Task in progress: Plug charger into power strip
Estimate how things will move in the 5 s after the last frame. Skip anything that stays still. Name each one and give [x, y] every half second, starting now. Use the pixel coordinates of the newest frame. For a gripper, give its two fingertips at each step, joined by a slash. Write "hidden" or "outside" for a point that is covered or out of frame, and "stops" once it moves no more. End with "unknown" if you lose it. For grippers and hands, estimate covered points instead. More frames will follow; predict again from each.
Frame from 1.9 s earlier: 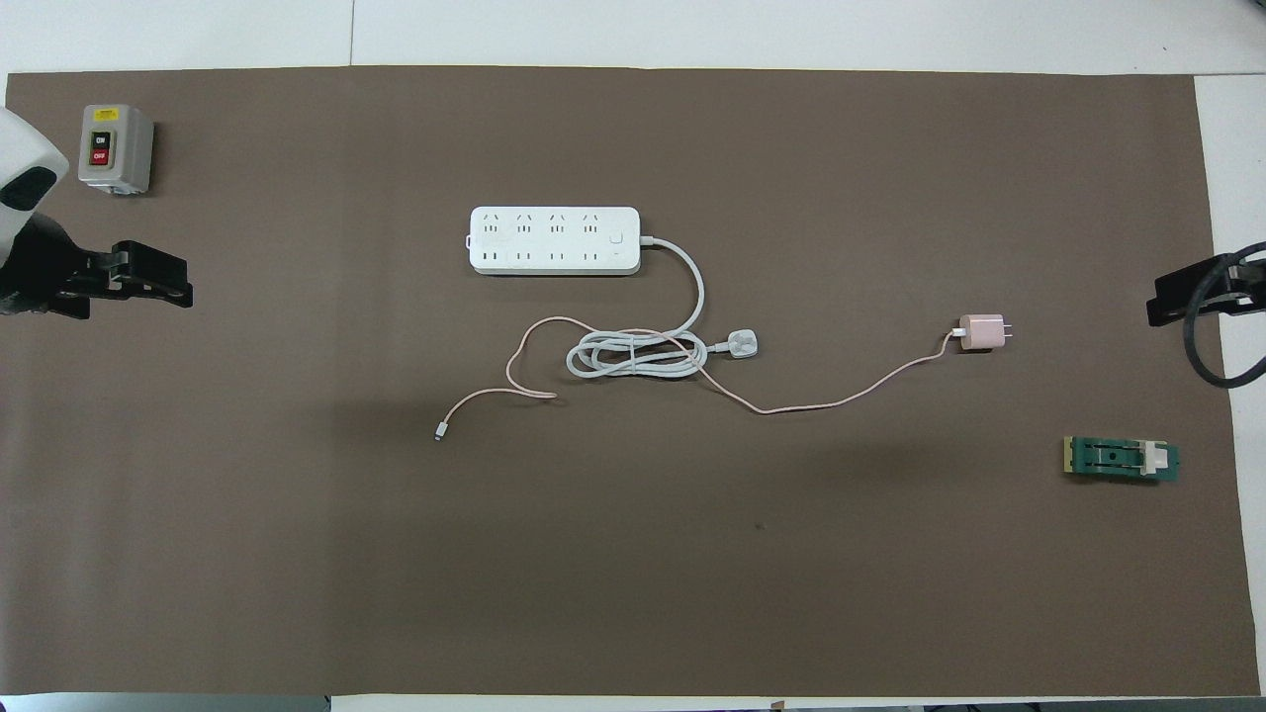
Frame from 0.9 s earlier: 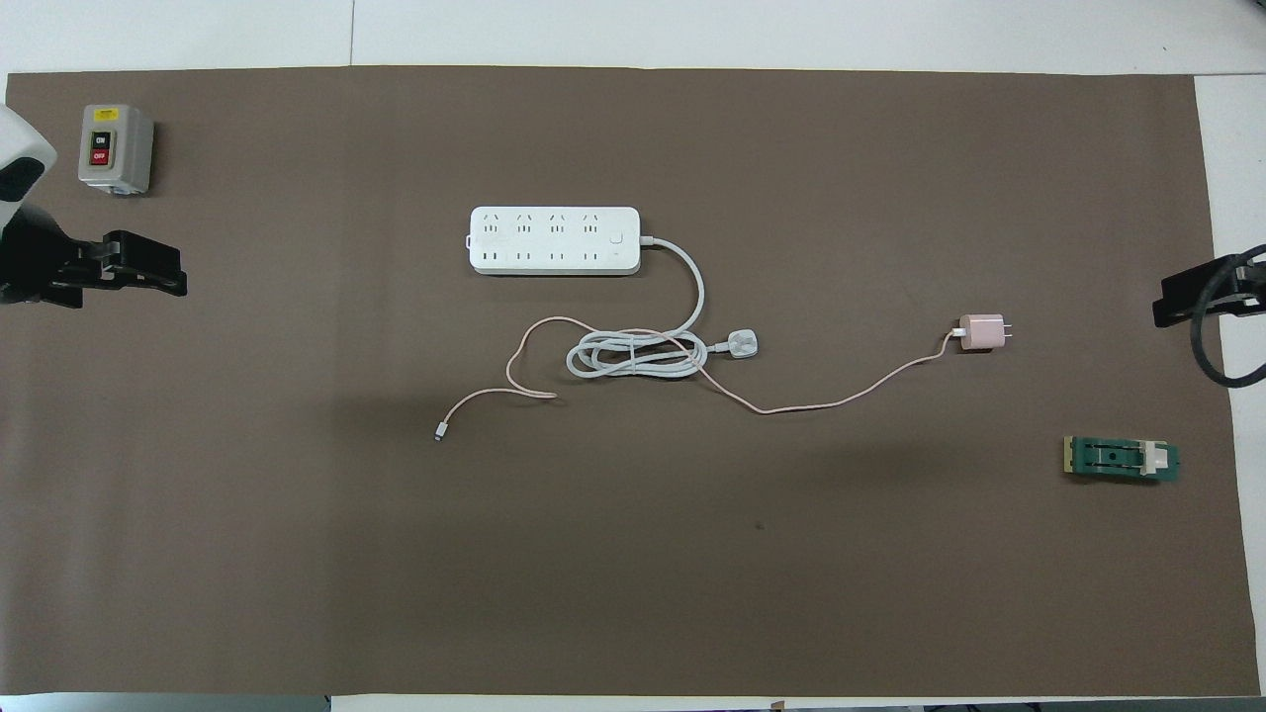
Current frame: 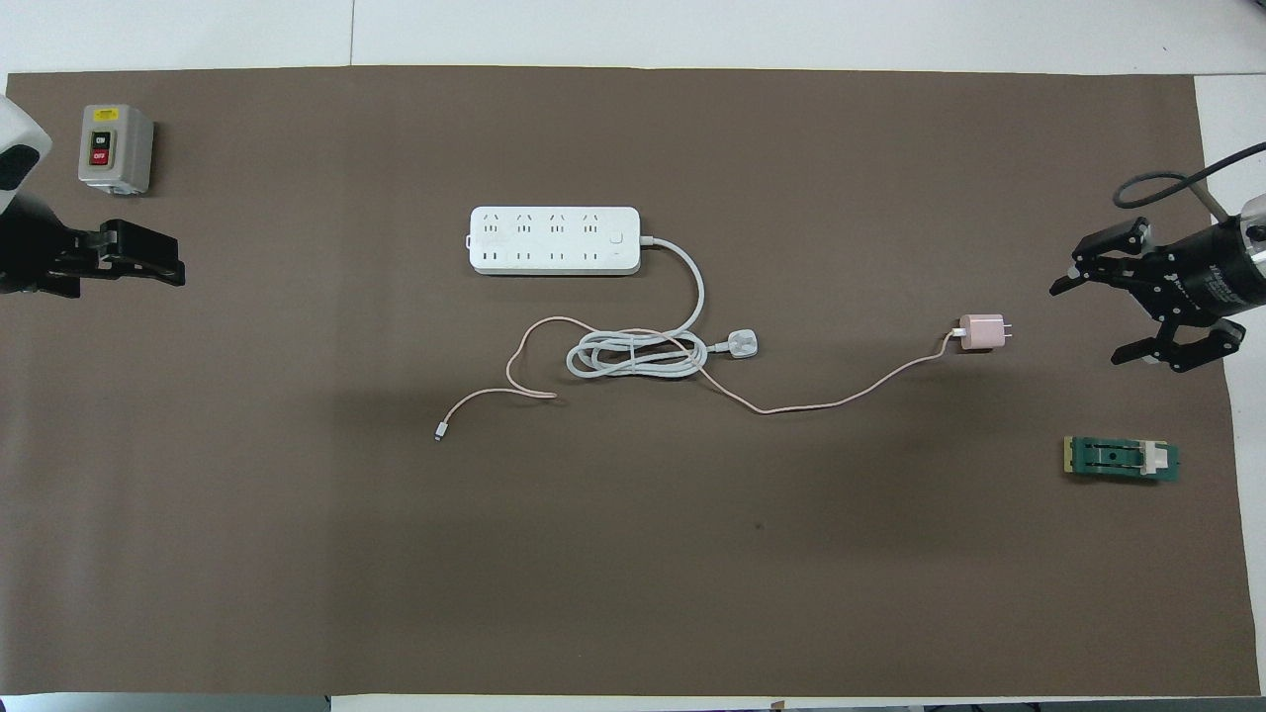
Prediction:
pink charger with cable: [983, 332] [983, 332] [983, 332] [983, 332] [981, 329] [976, 324] [942, 304] [863, 262] [765, 238] [641, 234] [578, 245]
robot's left gripper: [172, 273]/[73, 286] [180, 273]/[82, 284] [184, 272]/[88, 284] [197, 265]/[102, 276] [252, 264]/[162, 270] [298, 264]/[215, 273] [394, 245]/[336, 272] [450, 222]/[426, 261] [462, 199]/[466, 238] [476, 196]/[492, 234] [483, 199]/[496, 232]
robot's right gripper: [1098, 350]/[1048, 282] [1042, 359]/[1015, 288] [1018, 363]/[997, 295] [1003, 361]/[986, 294] [990, 362]/[976, 299] [980, 342]/[972, 309] [955, 316]/[945, 280] [848, 276]/[840, 236] [733, 255]/[729, 213] [640, 256]/[639, 212] [572, 273]/[572, 229]

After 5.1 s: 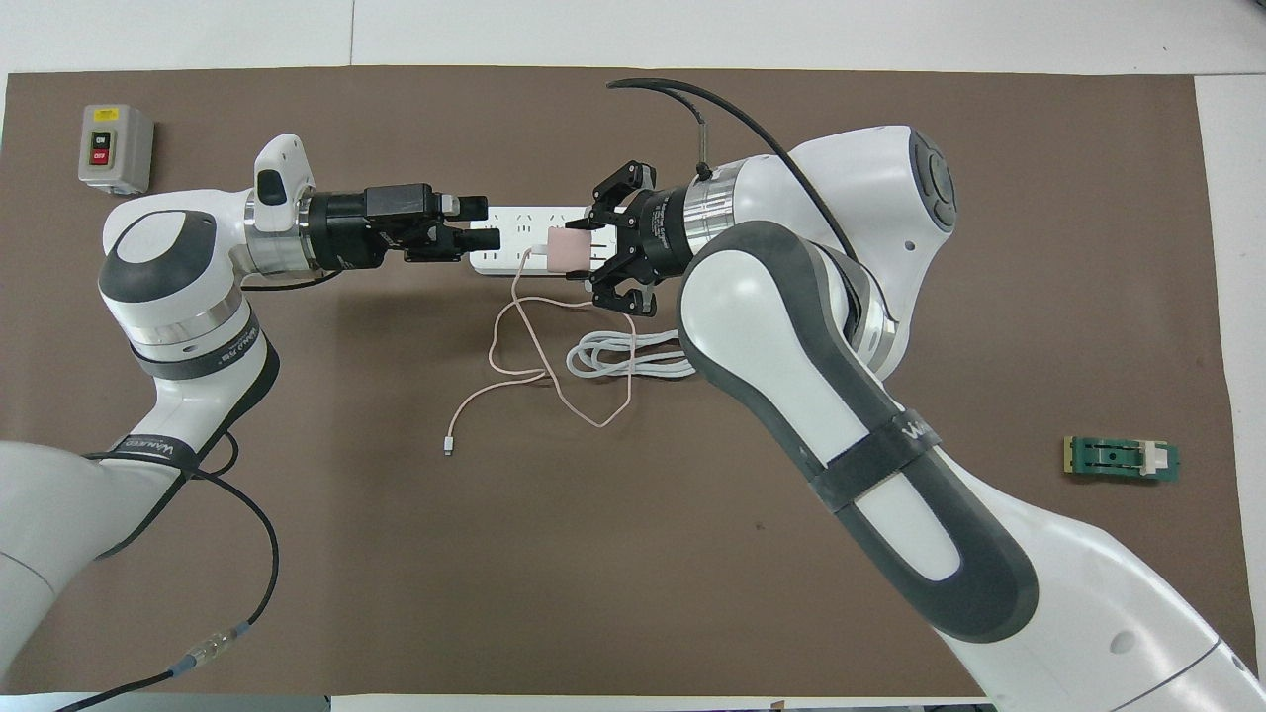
pink charger with cable: [570, 247] [537, 234] [518, 245] [521, 242] [522, 241] [525, 240] [526, 237] [513, 230] [448, 222] [362, 229] [269, 240]
robot's left gripper: [482, 205]/[495, 235] [489, 233]/[499, 255] [508, 235]/[517, 256] [500, 231]/[510, 252] [497, 228]/[507, 249] [498, 227]/[509, 247] [514, 232]/[517, 239] [506, 225]/[509, 231] [430, 213]/[430, 224] [344, 215]/[337, 231] [269, 238]/[252, 249]
robot's right gripper: [573, 273]/[573, 229] [540, 258]/[540, 213] [524, 267]/[523, 223] [528, 265]/[527, 220] [528, 265]/[527, 220] [530, 263]/[529, 219] [531, 261]/[531, 216] [538, 270]/[538, 196] [598, 255]/[599, 168] [723, 249]/[717, 159] [874, 274]/[838, 188]

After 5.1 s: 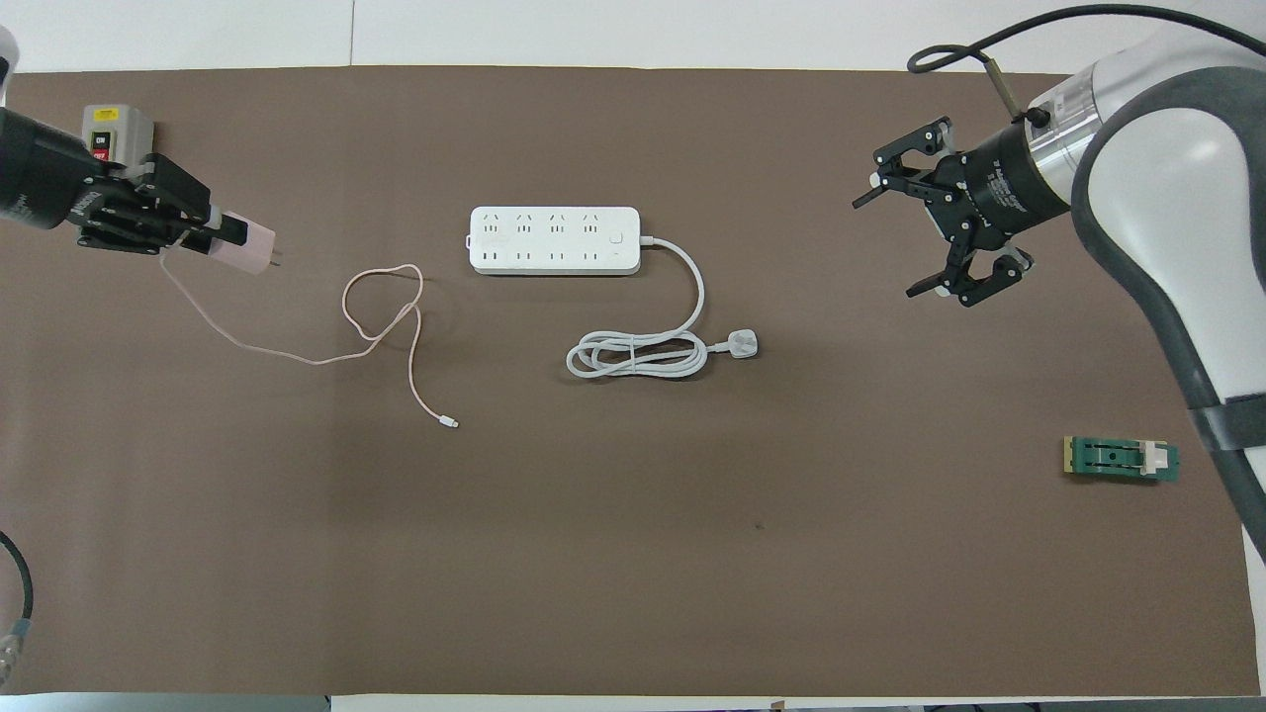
pink charger with cable: [243, 243] [142, 243] [126, 249] [224, 201] [360, 216] [428, 244] [469, 253] [474, 246] stops
robot's left gripper: [236, 234]/[219, 245] [133, 235]/[110, 246] [117, 235]/[93, 255] [217, 178]/[207, 209] [355, 201]/[354, 228] [448, 256]/[448, 281] [459, 239]/[461, 262] [463, 228]/[466, 251] stops
robot's right gripper: [911, 285]/[862, 206] [1043, 290]/[964, 246] [1189, 285]/[1087, 282] [1254, 335]/[1139, 337] stops

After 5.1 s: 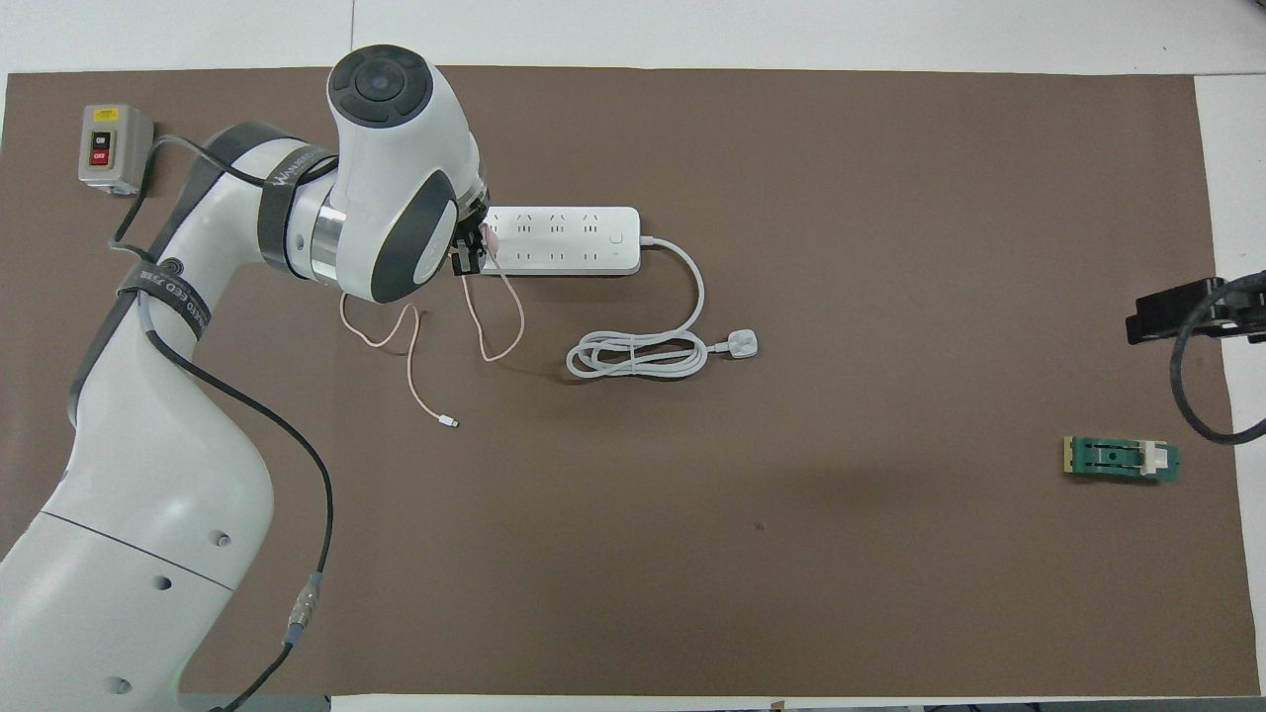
robot's left gripper: [473, 225]/[476, 248] [482, 227]/[484, 250] [481, 227]/[484, 250] [480, 227]/[482, 251] [479, 229]/[481, 253] [481, 236]/[482, 259] [481, 237]/[482, 260] [483, 238]/[484, 261] [483, 238]/[484, 261] [420, 185]/[427, 253] [354, 149]/[338, 233]

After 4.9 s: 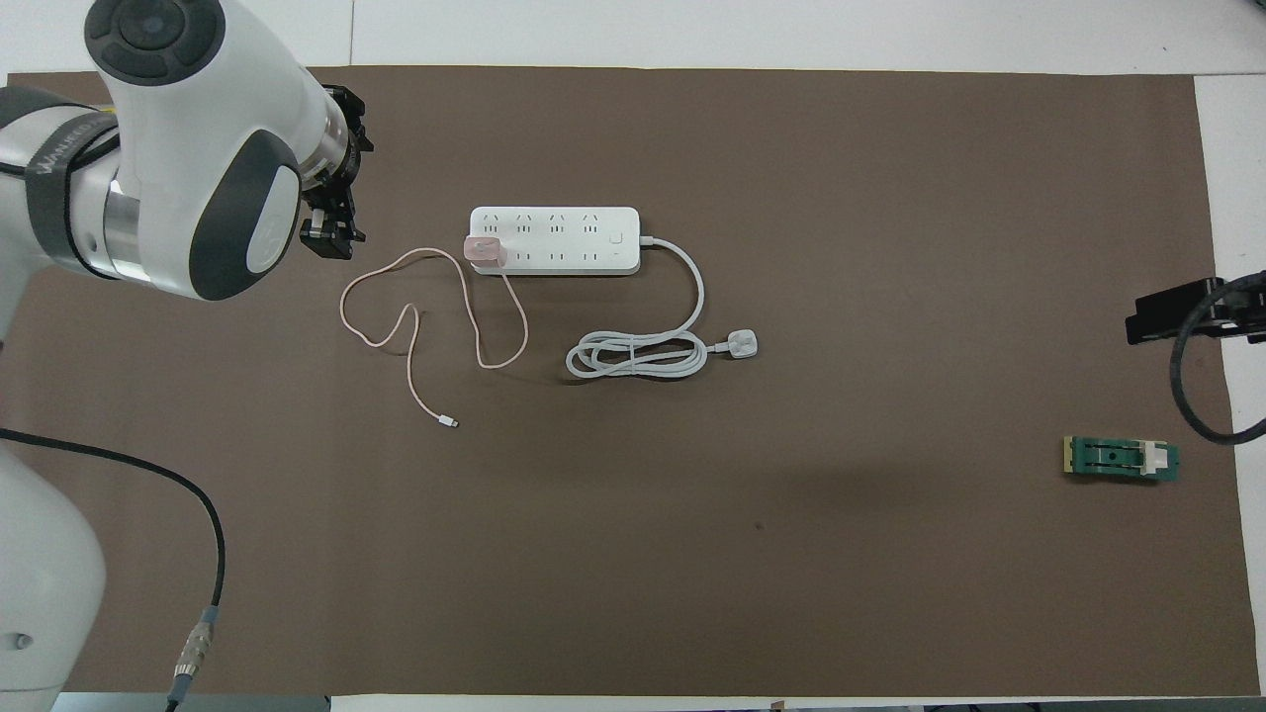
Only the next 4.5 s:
robot's left gripper: [360, 150]/[355, 232] [308, 184]/[251, 253] [252, 208]/[170, 260] [216, 220]/[115, 239] [146, 305]/[39, 318] [141, 339]/[35, 354] [164, 339]/[66, 353] [182, 343]/[82, 353] [204, 324]/[104, 332] [212, 314]/[113, 322]

